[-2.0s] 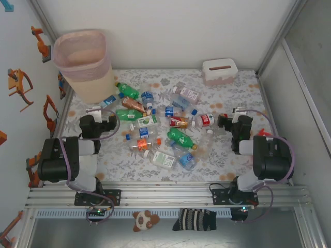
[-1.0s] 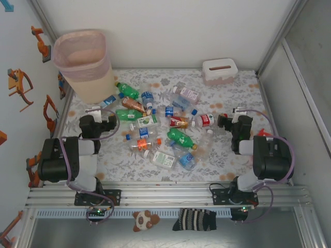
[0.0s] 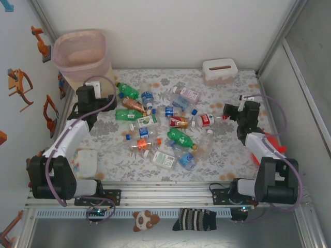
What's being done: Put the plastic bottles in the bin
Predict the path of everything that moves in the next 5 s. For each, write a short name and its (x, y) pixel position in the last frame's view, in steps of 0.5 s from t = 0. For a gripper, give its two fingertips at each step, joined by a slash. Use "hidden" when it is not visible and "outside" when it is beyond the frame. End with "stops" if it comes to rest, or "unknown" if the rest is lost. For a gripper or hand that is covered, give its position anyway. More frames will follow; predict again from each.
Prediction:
blue-label bottle with blue cap: (108, 102) (108, 102) (108, 102) (111, 101) (116, 101) (117, 101) (115, 97) (108, 67) (88, 42) (82, 44) (84, 55)
green bottle with yellow cap: (130, 115) (130, 115) (130, 115) (132, 115) (135, 114) stops
robot's left gripper: (93, 98)/(112, 98) (98, 104)/(113, 108) (98, 101)/(112, 106) (103, 104)/(116, 109) (107, 106)/(119, 110) (111, 106)/(120, 110) (109, 99)/(117, 102) (104, 73)/(113, 76) (76, 42)/(86, 42) (80, 58)/(89, 58) (80, 68)/(89, 67)

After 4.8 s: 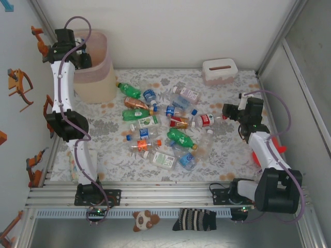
cream bin with pink liner: (86, 67) (86, 70) (86, 76) stops
blue-label bottle with blue cap: (84, 52) (85, 60) hidden hidden hidden hidden hidden hidden hidden hidden hidden
green bottle with yellow cap: (129, 90) (130, 90) (131, 91) (131, 91) (131, 91) (131, 91) (131, 91) (132, 91) (133, 91) (134, 89) (138, 73)
robot's left gripper: (80, 64)/(88, 63) (83, 74)/(92, 74) (80, 75)/(92, 75) (83, 69)/(96, 69) (108, 62)/(123, 63) (128, 76)/(142, 74) (131, 91)/(142, 87) (128, 92)/(139, 87) (129, 96)/(139, 91) (131, 95)/(140, 91) (137, 75)/(147, 72)

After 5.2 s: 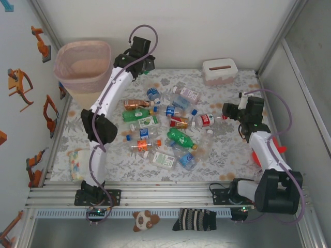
green bottle with yellow cap: (141, 63) (131, 41) (103, 47) (99, 56) (95, 65) hidden hidden hidden hidden hidden hidden
robot's left gripper: (138, 64)/(149, 63) (121, 49)/(133, 50) (92, 55)/(105, 56) (90, 70)/(102, 70) (96, 78)/(106, 78) (96, 81)/(109, 80) (94, 68)/(107, 67) (109, 53)/(123, 53) (132, 58)/(145, 56) (140, 74)/(150, 69) (142, 92)/(154, 87)

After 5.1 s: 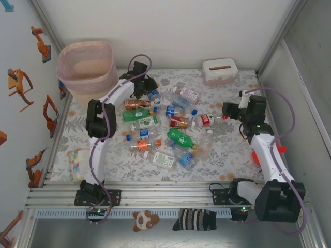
blue-label bottle with white cap: (153, 92) (150, 93) (148, 91) (146, 79) (132, 68) (110, 54) (96, 50) (90, 58) (94, 70) hidden hidden
robot's left gripper: (143, 94)/(155, 88) (146, 97)/(156, 91) (146, 97)/(154, 92) (144, 84)/(153, 79) (138, 64)/(147, 59) (107, 50)/(116, 42) (90, 54)/(93, 42) (89, 68)/(89, 56) (95, 79)/(94, 67) (96, 81)/(95, 66) (93, 68)/(92, 52)

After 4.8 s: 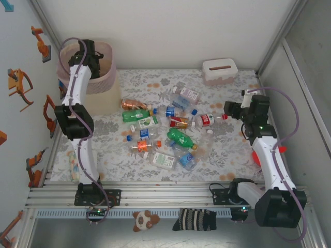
cream bin with pink liner: (89, 77) (90, 77) (93, 76) (101, 73) (105, 72) stops
clear unlabeled bottle with white cap: (205, 145) (205, 145) (205, 145) (205, 145) (205, 147) (206, 148) (209, 144) (210, 136) (201, 118) (192, 99) (186, 95)
robot's left gripper: (96, 78)/(94, 63) (93, 57)/(96, 40) (109, 68)/(120, 58) (114, 78)/(126, 74) (107, 69)/(122, 66) (116, 68)/(130, 68) (122, 80)/(136, 81) (145, 86)/(156, 90) (169, 92)/(174, 102) (184, 101)/(185, 113) (187, 102)/(186, 112)
robot's right gripper: (228, 103)/(241, 105) (219, 108)/(231, 111) (209, 120)/(219, 125) (202, 135)/(213, 140) (202, 135)/(212, 140) (201, 137)/(212, 143) (202, 140)/(212, 144) (207, 124)/(216, 127) (200, 97)/(208, 97) (189, 87)/(194, 85) (182, 86)/(186, 82)

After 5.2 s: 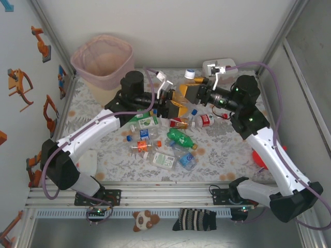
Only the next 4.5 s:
clear unlabeled bottle with white cap: (183, 94) (180, 93) (139, 64) (105, 43) (95, 51) (101, 63) hidden hidden hidden hidden
robot's left gripper: (187, 103)/(186, 112) (185, 103)/(184, 111) (154, 74)/(160, 79) (105, 49)/(114, 46) (99, 54)/(106, 46) (103, 73)/(110, 65) (104, 78)/(112, 69) (102, 66)/(110, 56) (100, 58)/(111, 49) (112, 75)/(123, 72)
robot's right gripper: (180, 86)/(185, 82) (182, 86)/(190, 80) (191, 85)/(205, 80) (193, 84)/(207, 79) (193, 84)/(208, 79) (193, 86)/(208, 82) (194, 87)/(208, 83) (198, 89)/(213, 91) (213, 97)/(223, 107) (223, 103)/(229, 116)

